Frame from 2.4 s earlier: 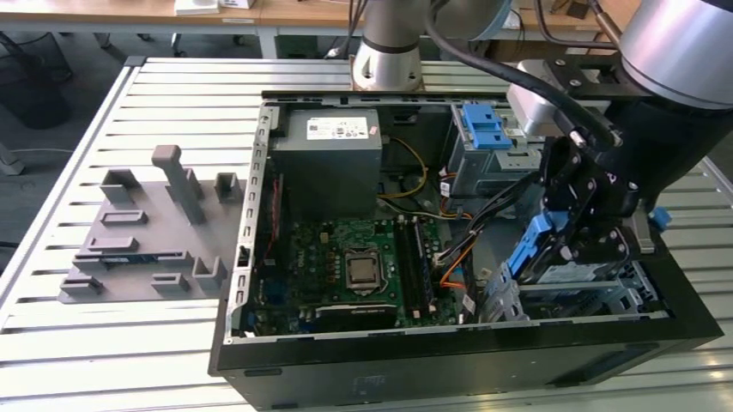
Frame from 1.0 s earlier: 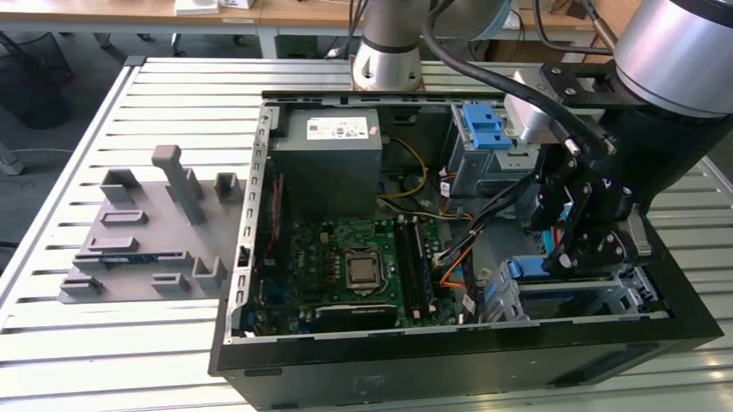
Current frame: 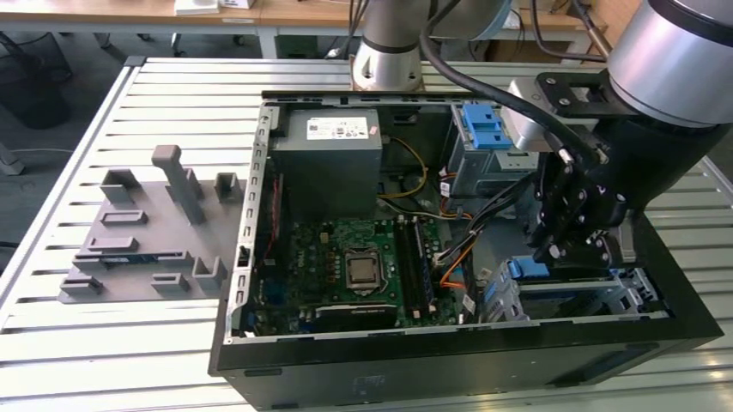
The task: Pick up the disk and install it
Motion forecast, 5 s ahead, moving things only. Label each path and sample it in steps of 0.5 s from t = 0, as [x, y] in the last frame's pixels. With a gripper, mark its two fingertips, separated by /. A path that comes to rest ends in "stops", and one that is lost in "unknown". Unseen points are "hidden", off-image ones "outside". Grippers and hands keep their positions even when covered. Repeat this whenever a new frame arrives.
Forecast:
black two-finger gripper: [535, 259]/[528, 238] [533, 253]/[530, 247] [533, 253]/[530, 247] [533, 253]/[530, 247] [538, 251]/[535, 245] [543, 248]/[541, 243] [548, 246]/[546, 240] [553, 244]/[551, 238] [556, 240]/[554, 234] [559, 236]/[557, 231] [562, 233]/[560, 227]

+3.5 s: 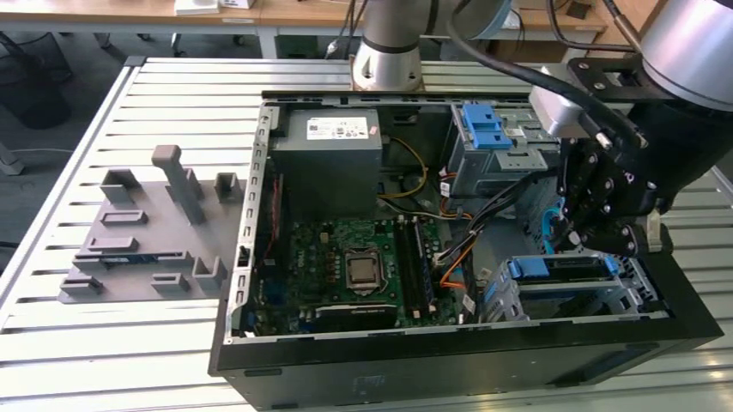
black two-finger gripper: [553, 244]/[551, 238] [556, 240]/[554, 234] [559, 236]/[557, 231] [562, 233]/[560, 227] [565, 229]/[562, 223] [565, 228]/[563, 222] [565, 229]/[563, 223] [564, 231]/[561, 226] [562, 235]/[560, 229] [559, 236]/[557, 231] [557, 239]/[555, 233]

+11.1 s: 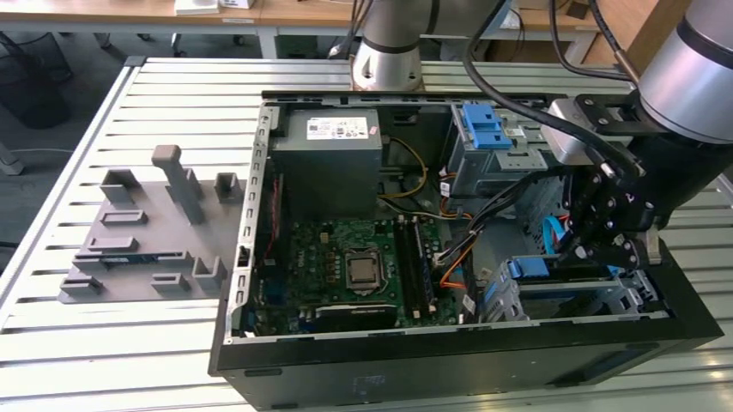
black two-finger gripper: [559, 262]/[557, 256] [559, 262]/[557, 256] [558, 263]/[556, 257] [557, 264]/[554, 259] [557, 266]/[554, 260] [557, 267]/[554, 261] [561, 262]/[559, 256] [565, 257]/[563, 252] [569, 253]/[567, 247] stops

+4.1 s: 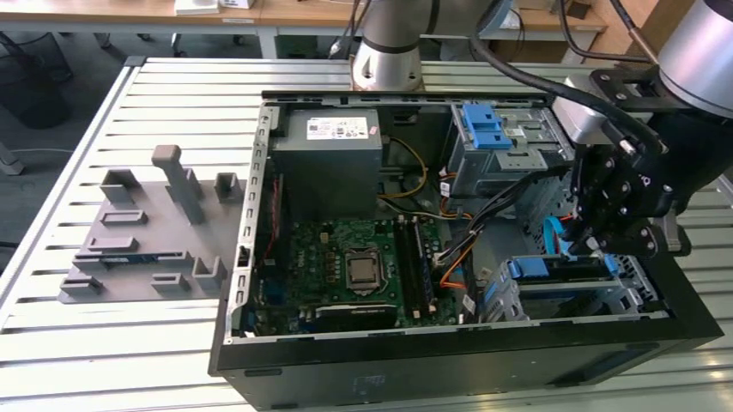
black two-finger gripper: [570, 252]/[568, 246] [571, 250]/[568, 244] [571, 248]/[569, 242] [571, 246]/[569, 240] [572, 245]/[569, 239] [573, 244]/[570, 238] [573, 244]/[570, 238] [573, 244]/[570, 238] [571, 240]/[568, 234] [568, 233]/[566, 228] [568, 228]/[566, 222]

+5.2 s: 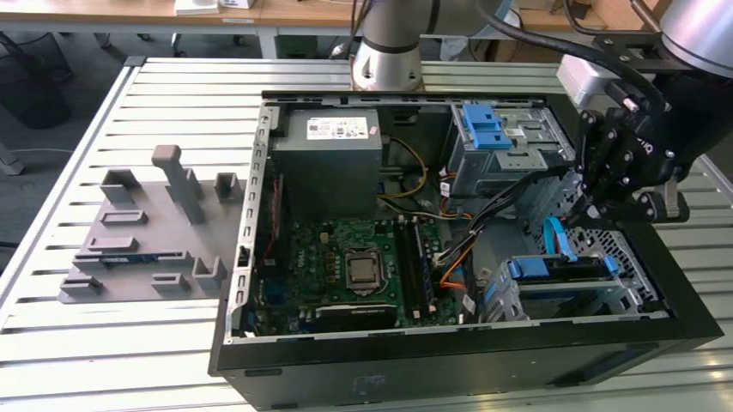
black two-finger gripper: [568, 225]/[566, 220] [572, 225]/[570, 219] [577, 224]/[574, 218] [581, 223]/[579, 217] [585, 222]/[583, 216] [585, 224]/[583, 218] [585, 226]/[582, 221] [584, 228]/[582, 223] [583, 232]/[580, 226] [581, 235]/[579, 230] [579, 240]/[577, 234]

